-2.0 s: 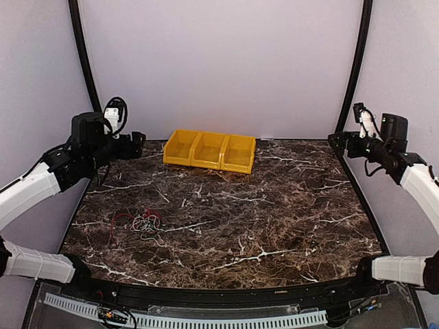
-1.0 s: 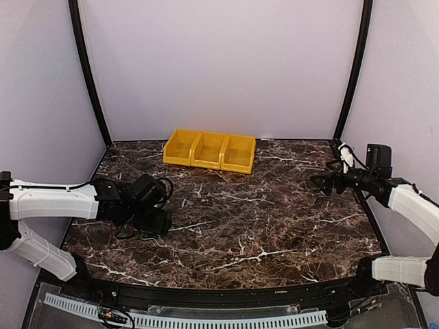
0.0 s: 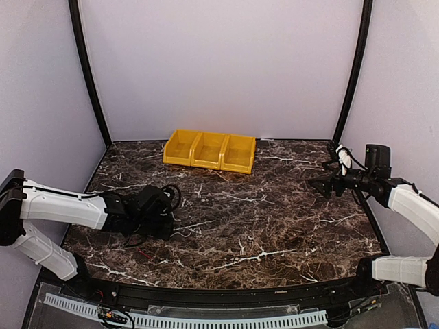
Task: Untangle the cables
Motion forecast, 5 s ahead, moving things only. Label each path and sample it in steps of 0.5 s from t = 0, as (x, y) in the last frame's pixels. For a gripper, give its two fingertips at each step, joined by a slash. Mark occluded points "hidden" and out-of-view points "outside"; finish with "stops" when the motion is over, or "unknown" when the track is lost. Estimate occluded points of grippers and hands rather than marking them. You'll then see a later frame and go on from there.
black cable: (160, 227) (224, 240) (233, 242) (233, 242) (232, 241) (229, 238) (224, 231) (210, 209) (183, 168) (180, 170) (180, 180)
black cable: (163, 228) (227, 243) (236, 245) (236, 245) (236, 245) (234, 244) (229, 242) (224, 240) (217, 235) (214, 234) (211, 233)
red cable: (151, 232) (217, 232) (225, 234) (224, 234) (224, 234) (222, 234) (214, 233) (208, 234) (202, 236) (200, 238) (199, 240)
white cable: (166, 228) (226, 244) (235, 247) (235, 247) (234, 247) (232, 245) (225, 243) (218, 238) (208, 229) (204, 230) (202, 232)
robot's left gripper: (170, 226)/(172, 227) (211, 224)/(220, 232) (202, 216)/(212, 222) (217, 230)/(224, 235) (225, 232)/(226, 232) (223, 215)/(223, 215) (222, 208)/(222, 208) (210, 172)/(210, 172) (152, 92)/(152, 92) (178, 151)/(178, 151) (178, 162)/(179, 162)
robot's right gripper: (309, 181)/(322, 165) (306, 185)/(318, 168) (276, 209)/(278, 189) (265, 222)/(263, 202) (266, 227)/(264, 206) (245, 235)/(240, 217) (235, 261)/(228, 239) (227, 251)/(225, 238) (231, 248)/(229, 236) (236, 235)/(235, 216) (212, 228)/(212, 204)

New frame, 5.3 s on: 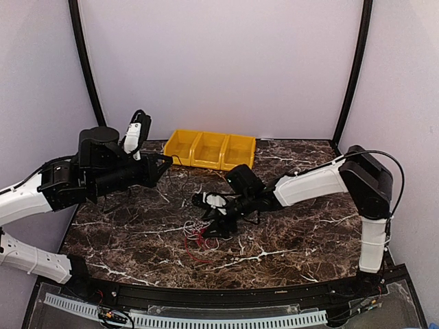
black cable: (180, 187) (168, 167) (96, 135) (133, 152) (156, 161) (165, 165) (169, 137) (175, 131) (183, 130) (187, 123) (183, 119)
black cable: (209, 233) (197, 224) (205, 231) (219, 232) stops
red cable: (198, 242) (185, 232) (194, 238) (209, 239) (212, 239) stops
white cable: (200, 233) (191, 224) (199, 229) (212, 231) stops
robot's left gripper: (171, 160)/(171, 160) (152, 128)/(152, 128) (61, 37)/(61, 37) (122, 109)/(122, 108) (148, 130)/(149, 130) (156, 129)/(157, 129) (164, 93)/(164, 93) (169, 76)/(169, 76) (179, 81)/(179, 81) (177, 76)/(178, 76) (171, 64)/(171, 64)
robot's right gripper: (203, 236)/(204, 221) (199, 229)/(199, 228) (205, 239)/(205, 237) (220, 228)/(220, 224) (257, 209)/(259, 197) (297, 187)/(303, 174) (306, 196)/(314, 183) stops

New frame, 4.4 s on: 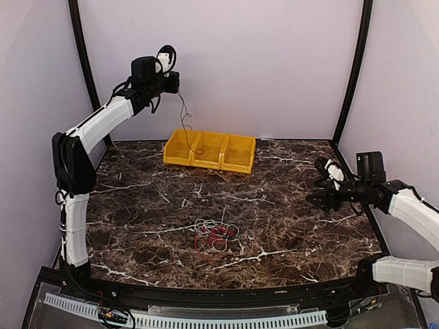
black cable: (187, 123) (184, 120) (183, 122) (180, 122) (178, 123) (181, 130) (184, 130) (185, 135) (183, 143) (180, 150) (177, 150)
robot's left gripper: (178, 76)/(178, 76) (171, 65)/(171, 65) (177, 77)/(177, 77) (175, 93)/(175, 93) (166, 80)/(166, 80) (176, 91)/(176, 91) (179, 89)/(180, 89) (182, 88)/(182, 88) (183, 124)/(183, 124) (180, 130)/(183, 130) (170, 139)/(181, 138)

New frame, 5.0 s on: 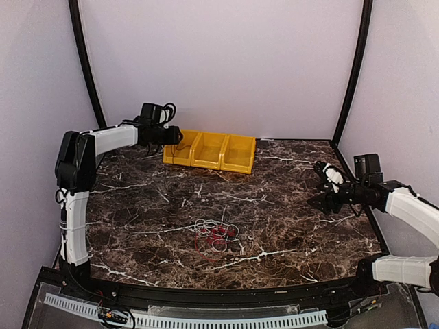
black cable: (177, 150) (177, 150) (177, 149) (177, 149) (179, 142) (184, 134) (184, 131) (184, 139) (183, 145) stops
robot's left gripper: (172, 138)/(182, 137) (156, 168)/(164, 166) (162, 178)/(171, 176) (169, 176)/(171, 176) (171, 148)/(171, 148) (172, 109)/(172, 109) (171, 110)/(172, 110) (171, 120)/(171, 120) (185, 145)/(185, 145) (179, 151)/(180, 151) (168, 143)/(179, 144)

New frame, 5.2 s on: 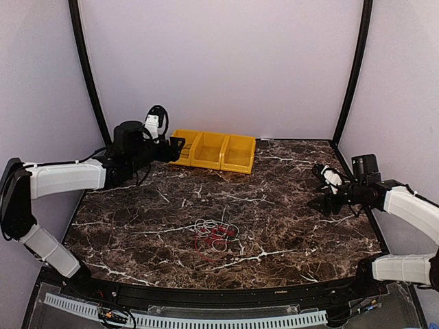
black cable: (222, 232) (222, 232) (222, 232) (222, 232) (222, 232) (221, 231) (219, 224) (217, 221) (218, 207) (228, 160) (242, 158)
white cable: (215, 231) (215, 231) (215, 231) (215, 231) (215, 231) (215, 230) (213, 226) (216, 224) (218, 220) (224, 221) (225, 220)
robot's left gripper: (163, 137)/(183, 141) (169, 179)/(180, 183) (159, 193)/(180, 198) (136, 196)/(163, 194) (141, 196)/(167, 197) (139, 205)/(161, 206) (184, 206)/(196, 219) (202, 201)/(216, 211) (209, 199)/(222, 205) (208, 210)/(219, 214) (203, 213)/(216, 219)
robot's right gripper: (308, 204)/(318, 189) (302, 193)/(309, 177) (255, 206)/(256, 191) (230, 224)/(228, 209) (228, 228)/(227, 219) (223, 221)/(223, 220) (220, 206)/(220, 206) (219, 204)/(219, 204) (216, 194)/(216, 194) (235, 125)/(235, 125) (253, 128)/(253, 128)

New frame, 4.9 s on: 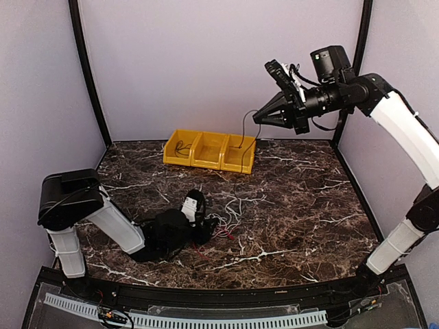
black cable: (244, 155) (234, 182) (236, 176) (224, 198) (213, 207) (200, 190) (182, 163) (164, 136) (180, 144) (182, 140) (191, 129)
white cable: (226, 219) (222, 226) (223, 226) (220, 223) (218, 223) (217, 223) (215, 222) stops
robot's left gripper: (205, 214)/(218, 219) (208, 186)/(223, 198) (227, 196)/(234, 202) (222, 196)/(222, 196) (207, 186)/(208, 187) (193, 179)/(193, 179) (127, 100)/(127, 99) (127, 89)/(127, 89) (160, 114)/(161, 114) (177, 112)/(177, 112) (186, 95)/(187, 95)
robot's right gripper: (254, 120)/(254, 120) (248, 157)/(248, 156) (247, 149)/(247, 149) (242, 157)/(244, 148) (219, 212)/(219, 201) (214, 219)/(214, 215) (213, 232)/(214, 229) (216, 228)/(216, 221) (246, 182)/(247, 170) (306, 186)/(313, 170) (312, 191)/(320, 176)

